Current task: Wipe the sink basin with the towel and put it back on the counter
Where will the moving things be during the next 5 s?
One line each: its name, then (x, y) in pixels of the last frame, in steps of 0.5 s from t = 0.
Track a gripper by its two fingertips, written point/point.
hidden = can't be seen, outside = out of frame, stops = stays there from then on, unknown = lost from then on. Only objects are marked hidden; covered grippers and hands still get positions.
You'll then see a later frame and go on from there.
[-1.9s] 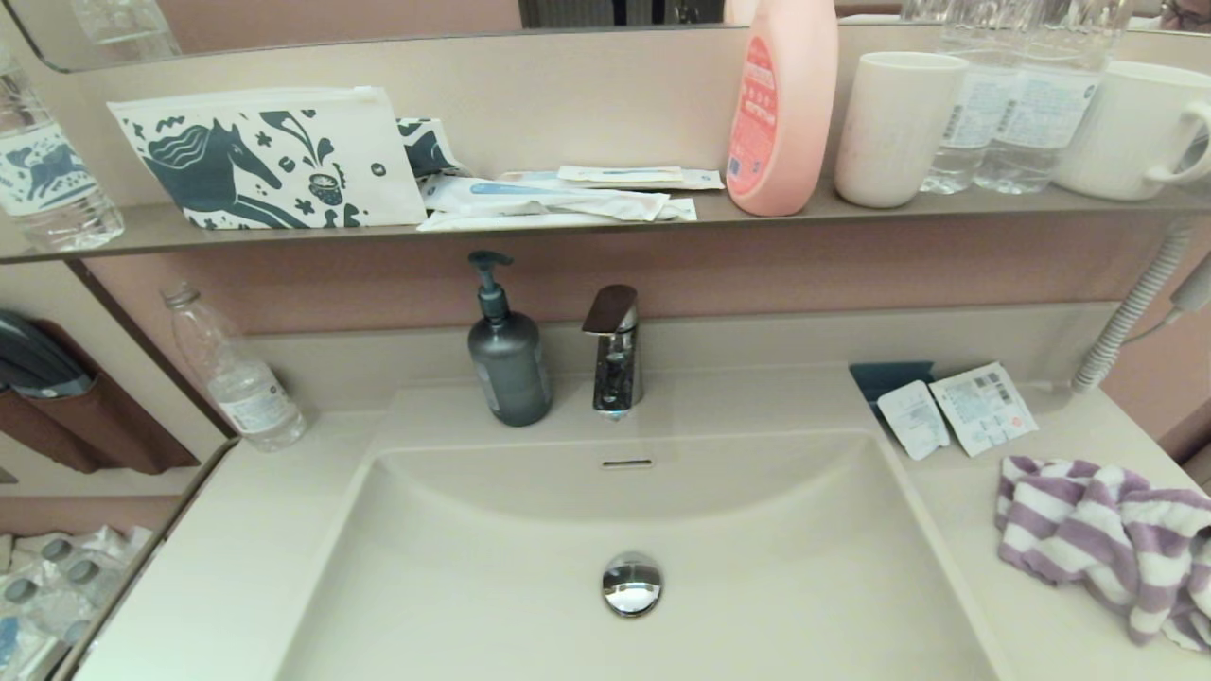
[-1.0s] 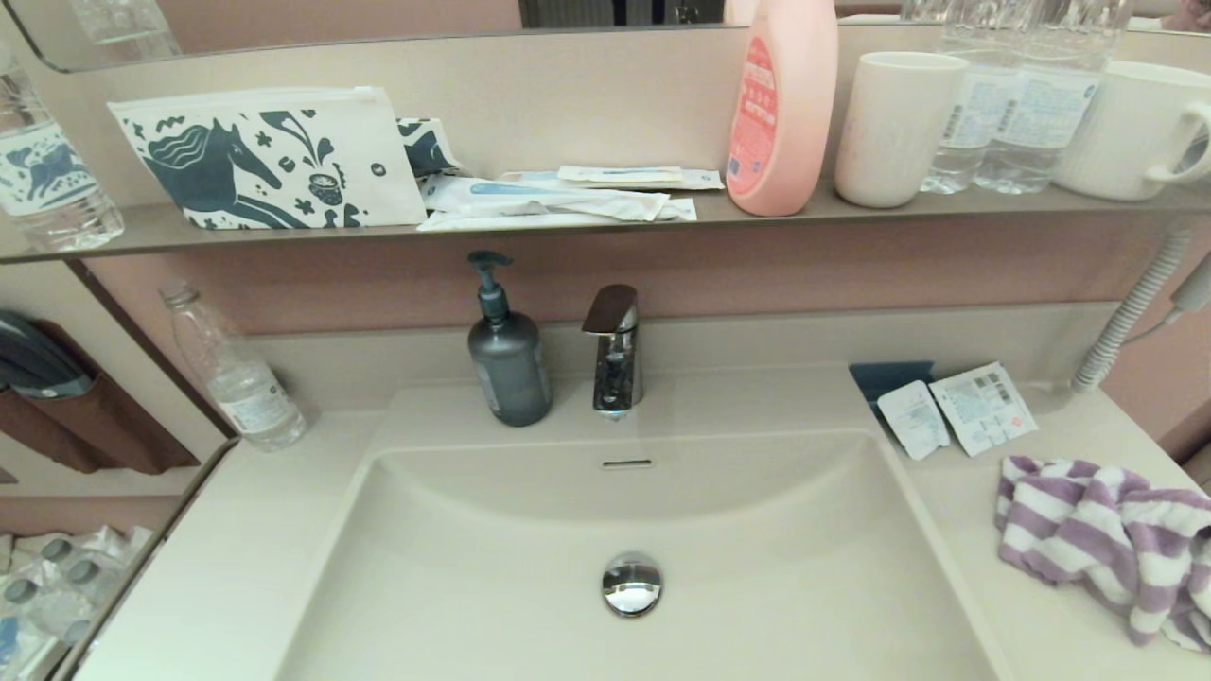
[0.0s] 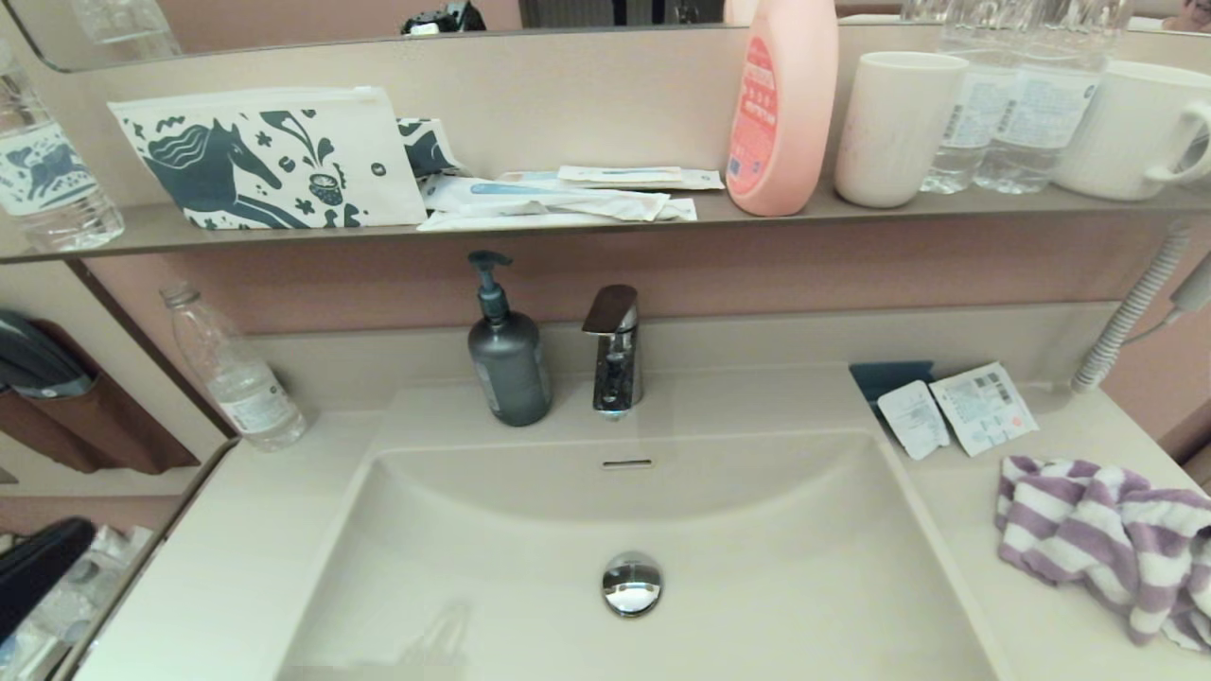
robot's left gripper: (91, 529)/(94, 529) (331, 389)/(333, 389) (506, 385)/(508, 385) (593, 381)/(595, 381) (629, 361)/(631, 361) (625, 345)/(626, 345) (596, 309)/(598, 309) (592, 311)/(593, 311) (585, 307)/(587, 307) (602, 279)/(604, 279) (597, 296)/(599, 296)

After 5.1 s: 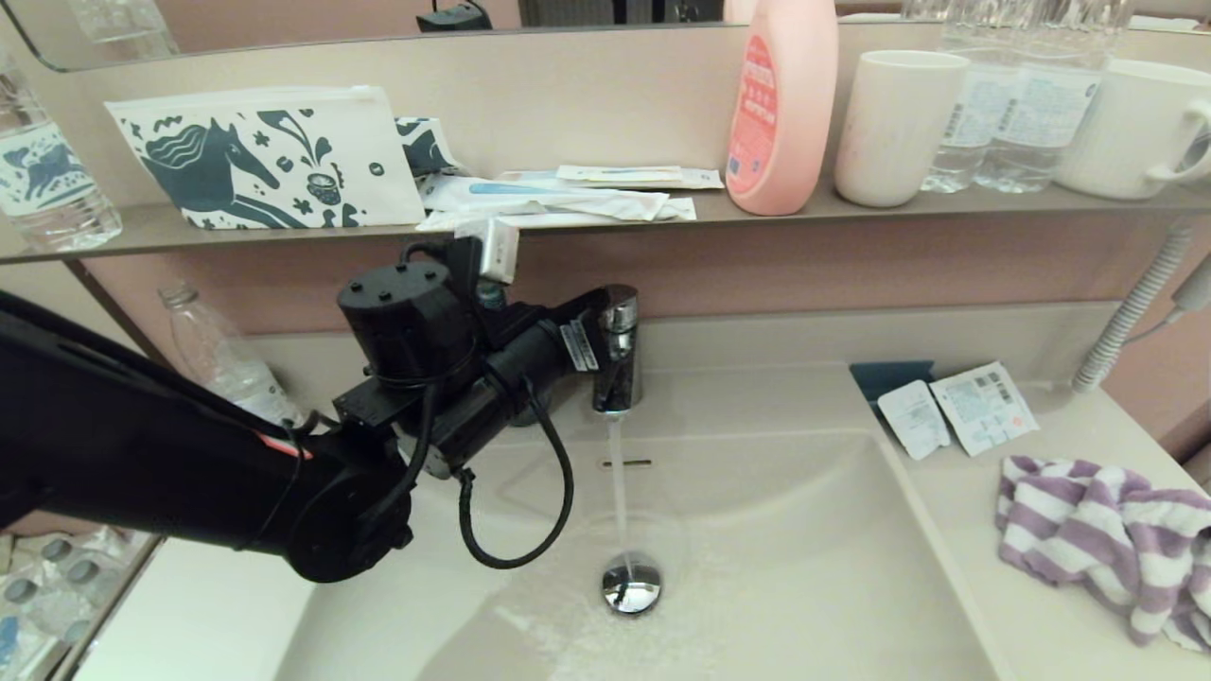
robot's left gripper: (598, 302)/(599, 302) (583, 307)/(585, 306) (484, 393)/(486, 393) (83, 351)/(86, 351) outside outside outside stops

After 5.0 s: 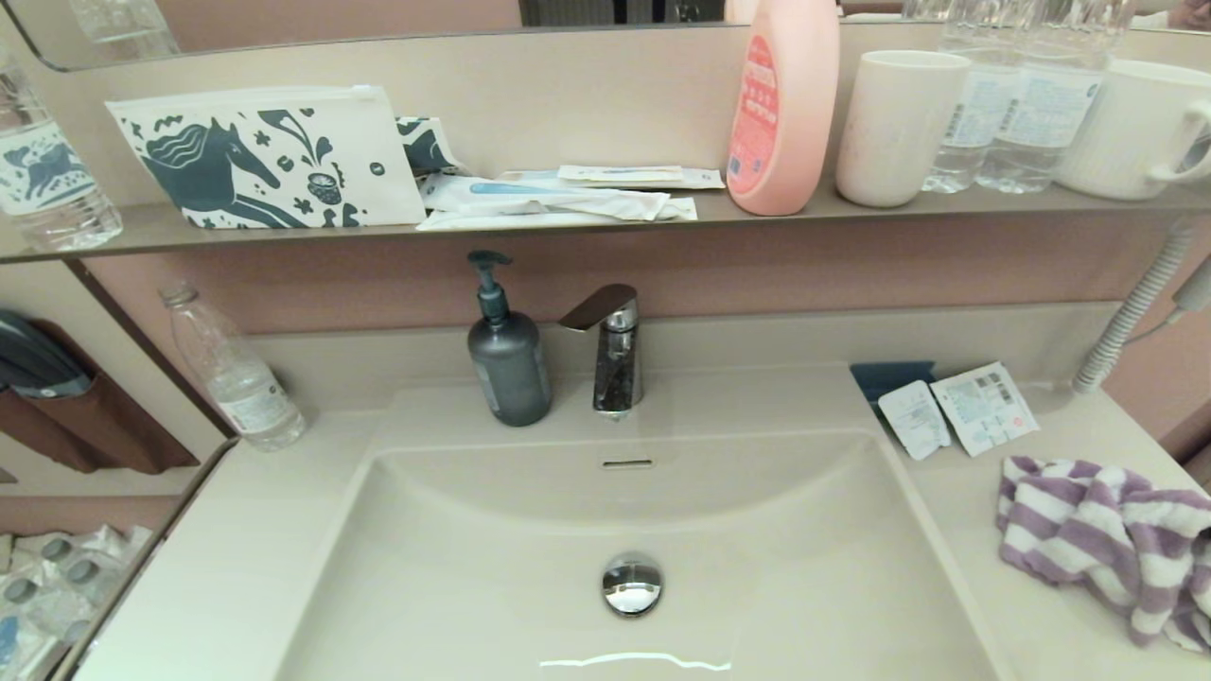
purple and white striped towel: (1116, 543) (1116, 543) (1116, 543) (1112, 541) (1115, 539) (1123, 536) (1095, 467) (1059, 382) (977, 385) (836, 514) (796, 563)
robot's right gripper: outside (1151, 569)/outside (1108, 543)/outside (1066, 540)/(1168, 532) (1090, 533)/(1132, 530) (1169, 528)/(1187, 526) (1208, 444)/outside (1115, 276)/(1131, 283) (970, 195)/(982, 213) (834, 430)/(852, 434) (830, 558)/(848, 556)

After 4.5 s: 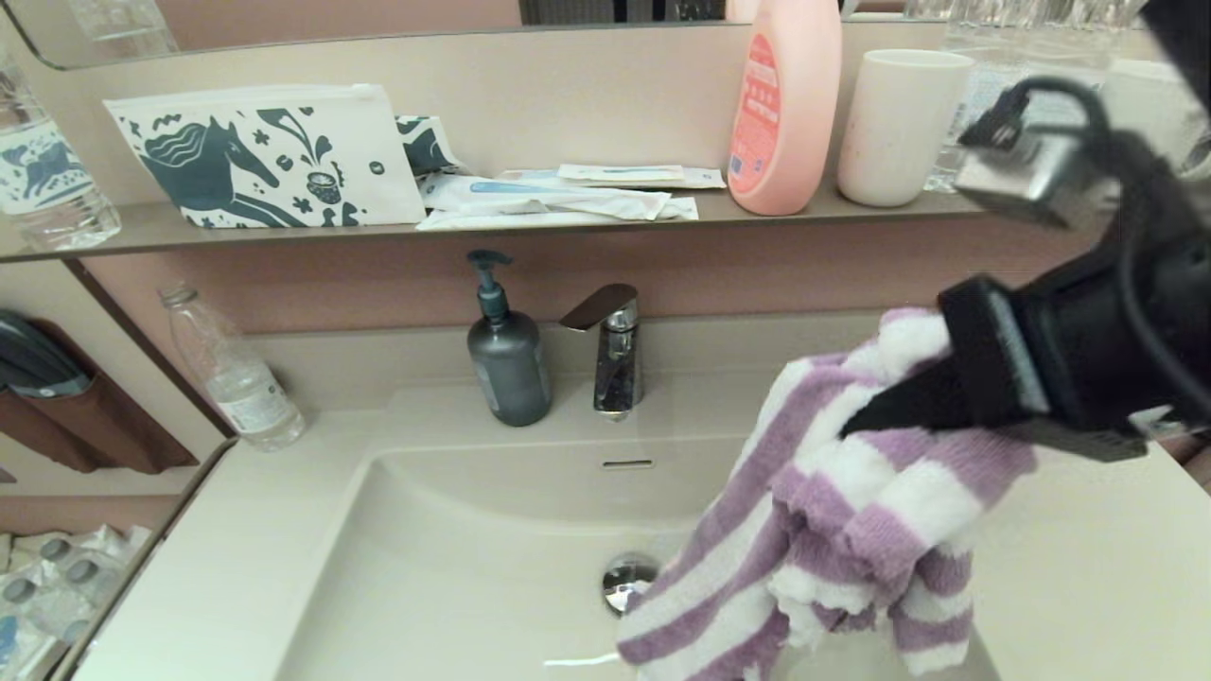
purple and white striped towel: (838, 511) (799, 560) (760, 609) (707, 653) (598, 659) (508, 634) (483, 607) (527, 580) (568, 569) (597, 579) (587, 596)
robot's right gripper: (837, 418)/(855, 422) (832, 552)/(850, 550) (797, 619)/(813, 617) (708, 663)/(722, 660) (593, 665)/(607, 663) (487, 633)/(501, 629) (505, 568)/(517, 565) (570, 548)/(582, 545) (649, 565)/(660, 562) (737, 626)/(749, 622) outside/(695, 677)

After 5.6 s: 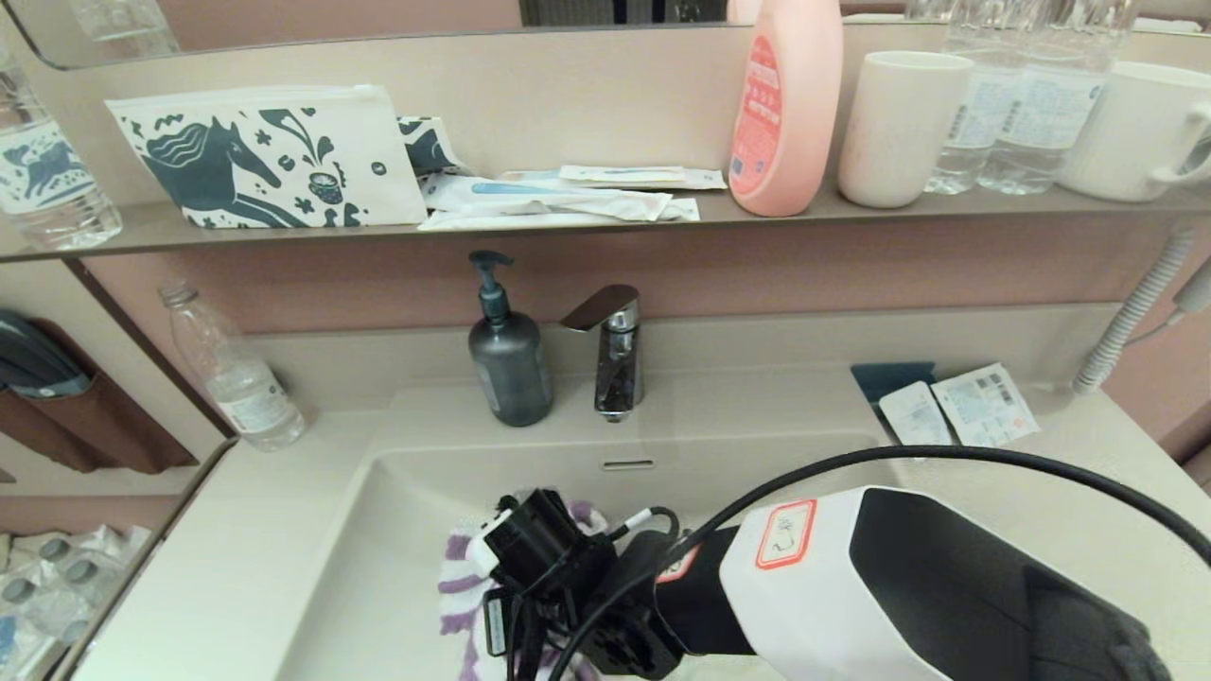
purple and white striped towel: (536, 598) (547, 574) (598, 558) (654, 542) (710, 536) (723, 580) (692, 606) (647, 612) (626, 616) (669, 615) (736, 600)
robot's right gripper: (518, 600)/(532, 596) (562, 530)/(573, 528) (635, 527)/(646, 525) (695, 528)/(706, 526) (764, 559)/(775, 555) (786, 625)/(798, 619) (687, 648)/(698, 642) (593, 663)/(604, 656) (574, 635)/(585, 630) (657, 622)/(669, 617) (777, 619)/(792, 614)

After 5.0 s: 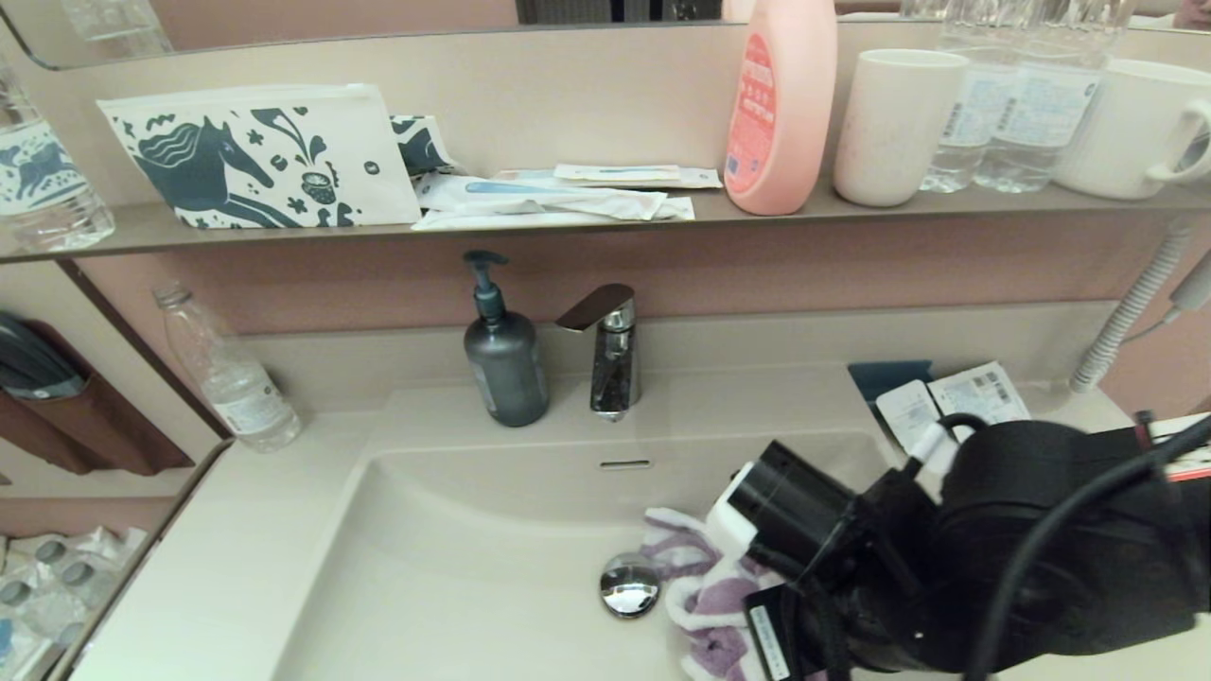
purple and white striped towel: (736, 600) (821, 539) (761, 466) (712, 446) (703, 463) (702, 463) (729, 464) (803, 467) (795, 465) (744, 460) (715, 458)
robot's right gripper: (777, 619)/(792, 614) (878, 495)/(894, 495) (786, 372)/(799, 375) (678, 336)/(689, 340) (684, 398)/(694, 400) (668, 392)/(678, 394) (757, 407)/(767, 407) (845, 413)/(855, 414) (810, 409)/(821, 409) (709, 416)/(719, 415) (683, 417)/(693, 416)

